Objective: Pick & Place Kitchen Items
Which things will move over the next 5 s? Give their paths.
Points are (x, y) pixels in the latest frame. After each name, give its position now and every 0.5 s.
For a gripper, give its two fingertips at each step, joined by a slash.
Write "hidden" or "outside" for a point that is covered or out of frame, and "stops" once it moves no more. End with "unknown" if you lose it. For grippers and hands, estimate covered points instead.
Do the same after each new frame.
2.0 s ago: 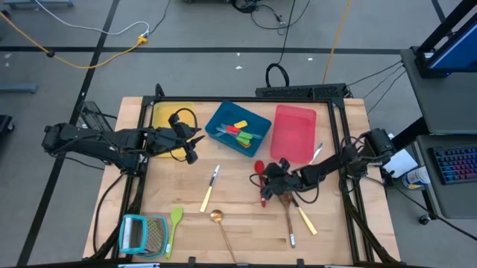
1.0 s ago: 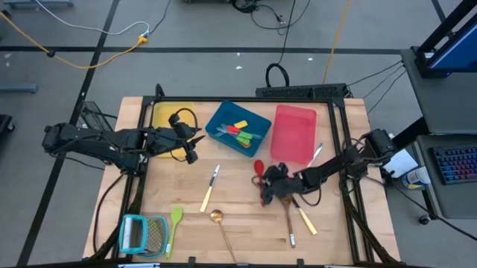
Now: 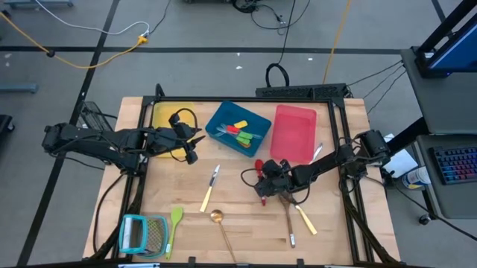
red spoon: (261, 181) (261, 177) (268, 167) (282, 148) (297, 130) (297, 131) (297, 134) (296, 134) stops
robot's right gripper: (259, 176)/(264, 171) (263, 176)/(266, 173) (263, 169)/(264, 169) (276, 132)/(277, 131) (296, 120)/(297, 120) (293, 125)/(294, 124) (292, 129)/(294, 128) (284, 123)/(289, 120) (280, 116)/(285, 113) (278, 116)/(283, 112) (269, 123)/(275, 117)

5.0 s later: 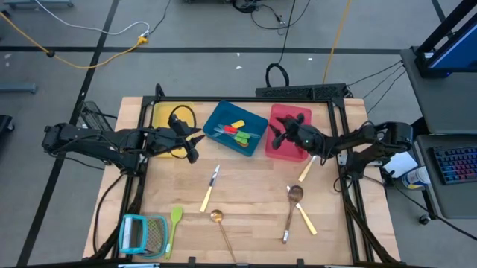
green spoon: (174, 231) (174, 231) (174, 231) (174, 231) (174, 231) (174, 231) (174, 231) (174, 231) (176, 228) (187, 205) (198, 186)
robot's left gripper: (202, 129)/(205, 135) (215, 154)/(216, 159) (220, 159)/(223, 164) (200, 198)/(205, 202) (181, 221)/(186, 226) (169, 226)/(174, 232) (170, 226)/(175, 231) (174, 226)/(178, 230) (176, 225)/(177, 226) (187, 208)/(188, 209) (199, 183)/(200, 183)
robot's right gripper: (269, 123)/(275, 117) (259, 143)/(263, 135) (260, 152)/(262, 143) (258, 153)/(261, 144) (258, 149)/(261, 139) stops

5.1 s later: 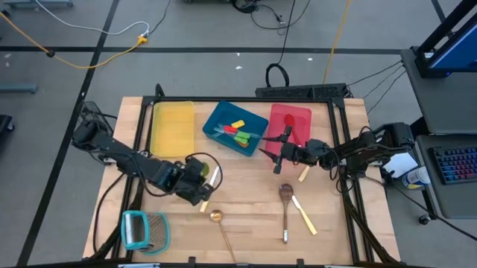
green spoon: (200, 183) (224, 168) (235, 166) (247, 169) (249, 168) (251, 167) (253, 164) (253, 164) (253, 163) (257, 159) (262, 153)
robot's left gripper: (204, 178)/(205, 179) (231, 162)/(232, 163) (242, 157)/(243, 159) (255, 164)/(255, 166) (258, 163)/(259, 165) (259, 161)/(259, 163) (260, 159)/(261, 161) (259, 159)/(260, 162) (259, 159)/(259, 162) (258, 158)/(258, 162) (256, 153)/(258, 163)
robot's right gripper: (258, 148)/(261, 139) (258, 165)/(257, 155) (259, 169)/(257, 160) (259, 173)/(258, 164) (259, 173)/(258, 165) (258, 168)/(258, 164) (256, 166)/(256, 160) (255, 165)/(255, 162) (255, 165)/(255, 162) (256, 161)/(256, 158) (258, 154)/(259, 151)

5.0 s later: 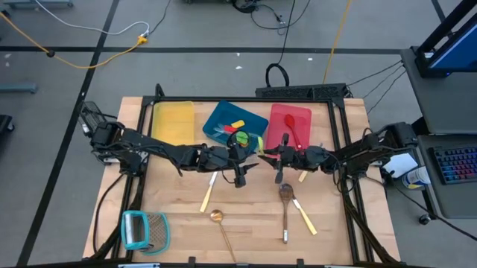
green spoon: (262, 153) (277, 132) (286, 123) (289, 130) (286, 132) stops
robot's left gripper: (256, 153)/(258, 163) (255, 152)/(258, 162) (256, 152)/(258, 161) (255, 148)/(258, 158) (255, 141)/(258, 150) (255, 140)/(257, 150) (254, 141)/(257, 150) (246, 139)/(249, 149) (244, 144)/(245, 155) (246, 148)/(245, 159) (243, 141)/(243, 151)
robot's right gripper: (258, 154)/(259, 151) (274, 137)/(276, 135) (284, 131)/(287, 130) (289, 139)/(291, 138) (288, 139)/(291, 138) (285, 135)/(289, 132) (278, 142)/(281, 139) (274, 171)/(273, 165) (269, 185)/(269, 180) (258, 191)/(258, 187) (261, 189)/(262, 185)

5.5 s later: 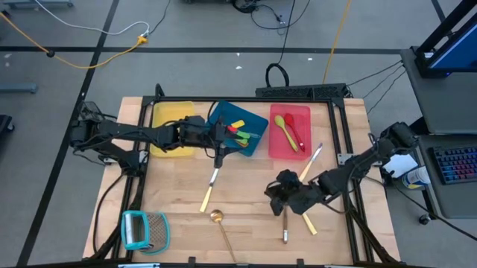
robot's right gripper: (266, 192)/(267, 190) (262, 198)/(263, 196) (273, 194)/(274, 193) (286, 196)/(288, 195) (290, 189)/(292, 188) (286, 193)/(287, 191) (280, 196)/(281, 194) (283, 202)/(284, 201) (287, 207)/(292, 204) (284, 212)/(290, 211) (284, 211)/(290, 209)

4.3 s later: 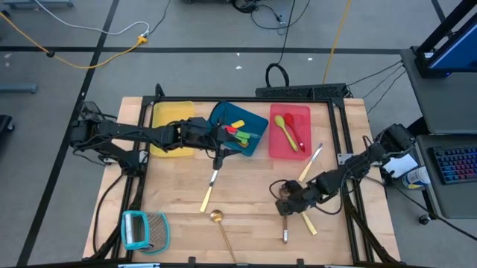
brown wooden spoon: (285, 210) (285, 210) (284, 209) (283, 208) (286, 208) (286, 201) (285, 181) (289, 146) (294, 125) (297, 134) (297, 137)
robot's left gripper: (241, 141)/(241, 151) (241, 142)/(241, 151) (241, 141)/(241, 151) (241, 139)/(241, 148) (240, 139)/(241, 149) (240, 139)/(241, 149) (241, 145)/(241, 155) (241, 158)/(240, 168) (240, 167)/(239, 176) stops
robot's right gripper: (281, 214)/(287, 213) (284, 209)/(290, 208) (283, 209)/(288, 208) (281, 205)/(286, 203) (286, 202)/(291, 199) (286, 195)/(287, 194) (276, 182)/(277, 181) (277, 139)/(278, 138) (288, 121)/(290, 120) (289, 131)/(290, 130) (290, 131)/(293, 128)

